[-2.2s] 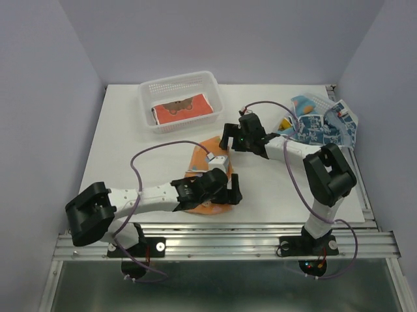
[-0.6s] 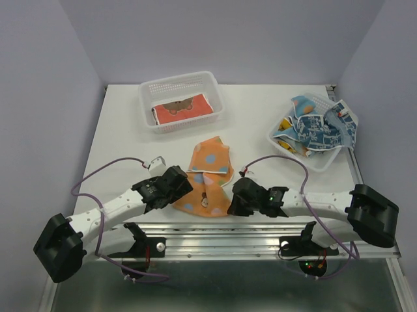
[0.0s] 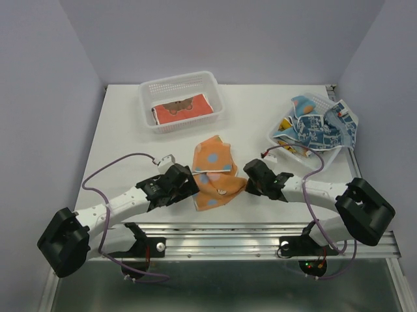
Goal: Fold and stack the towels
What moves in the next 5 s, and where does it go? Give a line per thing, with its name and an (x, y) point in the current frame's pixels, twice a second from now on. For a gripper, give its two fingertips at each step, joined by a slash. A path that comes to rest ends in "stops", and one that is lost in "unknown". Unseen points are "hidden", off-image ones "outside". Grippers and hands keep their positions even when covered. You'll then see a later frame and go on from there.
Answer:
orange polka-dot towel: (216, 174) (217, 174) (218, 174) (219, 170) (220, 166) (232, 170) (243, 174) (244, 184) (231, 176) (220, 167) (219, 169)
robot's left gripper: (179, 197)/(198, 188) (196, 206)/(211, 203) (199, 209)/(212, 207) (204, 209)/(204, 209) (202, 189)/(202, 189) (202, 148)/(202, 148) (204, 153)/(204, 153) (208, 154)/(208, 154) (202, 124)/(202, 124) (192, 117)/(192, 117) (194, 115)/(194, 115)
robot's right gripper: (247, 187)/(247, 187) (247, 188)/(247, 188) (248, 189)/(248, 189) (249, 189)/(249, 189) (249, 177)/(249, 177) (255, 145)/(255, 145) (281, 144)/(281, 144) (290, 142)/(290, 142) (261, 128)/(261, 128) (254, 119)/(254, 119) (251, 119)/(251, 119)

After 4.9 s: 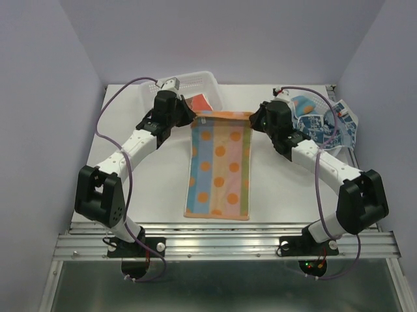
orange polka-dot towel: (220, 166) (219, 182) (218, 186) (218, 189) (219, 189) (218, 189) (218, 189) (218, 189) (218, 189) (217, 188) (216, 185)
robot's left gripper: (194, 114)/(194, 114) (190, 154)/(190, 154) (186, 183)/(186, 183) (188, 196)/(188, 196) (189, 208)/(189, 208) (174, 207)/(192, 200) (178, 167)/(197, 160) (184, 159)/(197, 156) (194, 159)/(194, 159) (195, 158)/(195, 158) (195, 147)/(195, 147)
robot's right gripper: (252, 116)/(252, 116) (248, 153)/(248, 153) (246, 188)/(246, 188) (248, 200)/(248, 200) (248, 216)/(248, 216) (247, 219)/(255, 221) (239, 179)/(258, 181) (242, 159)/(258, 159) (247, 159)/(253, 160) (250, 161)/(251, 161) (248, 149)/(248, 149)

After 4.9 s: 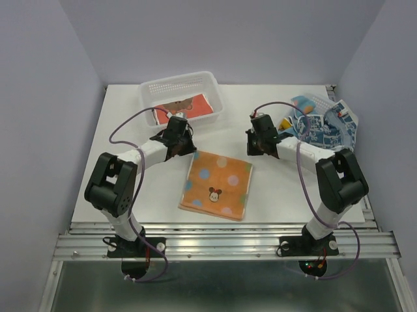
orange polka-dot towel: (216, 185) (215, 184) (215, 185) (215, 185) (215, 185) (215, 185) (215, 184) (214, 186) (212, 192) (211, 193) (211, 196)
robot's left gripper: (195, 149)/(195, 149) (195, 146)/(195, 146) (195, 151)/(195, 151) (194, 149)/(194, 149) (195, 151)/(195, 151) (195, 151)/(195, 151) (194, 150)/(194, 150) (189, 156)/(189, 156) (182, 175)/(182, 175) (178, 183)/(178, 183) (176, 197)/(176, 197)
robot's right gripper: (248, 151)/(248, 151) (248, 156)/(252, 156) (249, 161)/(251, 161) (247, 161)/(247, 161) (244, 160)/(253, 160) (249, 163)/(253, 163) (251, 162)/(251, 162) (241, 171)/(241, 171) (239, 192)/(239, 192) (238, 200)/(238, 200) (237, 212)/(237, 212)

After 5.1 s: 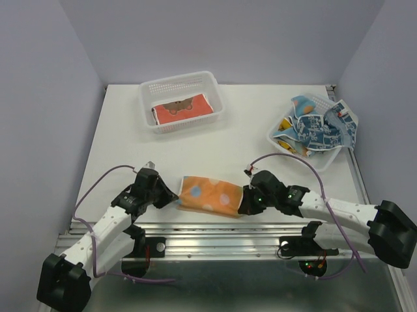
orange polka-dot towel: (210, 196) (210, 196) (210, 196) (212, 196) (213, 196) (215, 196) (221, 184) (234, 148) (225, 117) (211, 101) (203, 97)
robot's left gripper: (177, 197)/(177, 197) (168, 201)/(183, 190) (180, 200)/(192, 195) (182, 198)/(195, 193) (178, 188)/(196, 184) (191, 191)/(191, 191) (200, 167)/(200, 167) (221, 124)/(221, 124) (210, 93)/(210, 93) (187, 81)/(187, 81) (178, 81)/(178, 81)
robot's right gripper: (237, 213)/(237, 213) (232, 215)/(247, 209) (234, 211)/(250, 206) (236, 211)/(252, 205) (237, 210)/(254, 205) (240, 208)/(256, 203) (245, 187)/(261, 182) (257, 177)/(274, 175) (256, 177)/(274, 176) stops

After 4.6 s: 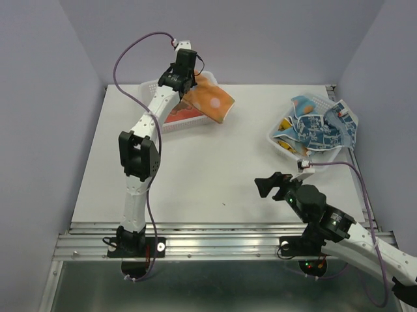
orange polka-dot towel: (208, 98) (201, 97) (194, 96) (190, 97) (193, 98) (195, 99) (191, 103) (187, 104) (183, 106) stops
robot's left gripper: (186, 81)/(186, 81) (178, 81)/(178, 81) (179, 85)/(179, 85) (173, 92)/(173, 92) (179, 89)/(179, 89) (183, 87)/(183, 87) (174, 93)/(174, 93) (166, 99)/(166, 99) (156, 105)/(168, 96) (160, 118)/(181, 108) (160, 151)/(179, 141)
robot's right gripper: (255, 178)/(273, 178) (257, 179)/(275, 179) (257, 179)/(276, 179) (256, 179)/(275, 180) (256, 176)/(274, 177) (255, 177)/(273, 178) (254, 177)/(272, 179) (256, 179)/(274, 180) (257, 178)/(275, 180) (266, 146)/(290, 155) (300, 134)/(319, 145)

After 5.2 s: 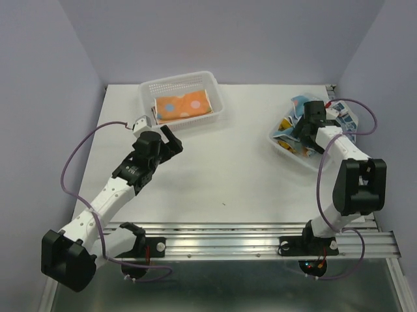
dark blue patterned towel: (328, 129) (328, 128) (305, 104) (240, 121) (207, 154) (209, 155) (214, 156) (220, 161) (223, 164) stops
robot's left gripper: (162, 151)/(180, 142) (163, 153)/(181, 143) (162, 152)/(180, 142) (157, 157)/(174, 145) (152, 182)/(167, 168) (153, 183)/(168, 168) (151, 181)/(166, 166) (166, 181)/(183, 171) (180, 183)/(194, 177) (189, 178)/(199, 176) (196, 178)/(196, 178)
robot's right gripper: (300, 138)/(319, 149) (312, 139)/(312, 139) (324, 101)/(324, 101) (237, 115)/(242, 114) (246, 166)/(268, 165) (189, 193)/(207, 184) (190, 205)/(207, 196) (234, 192)/(254, 191) (239, 197)/(260, 197) stops

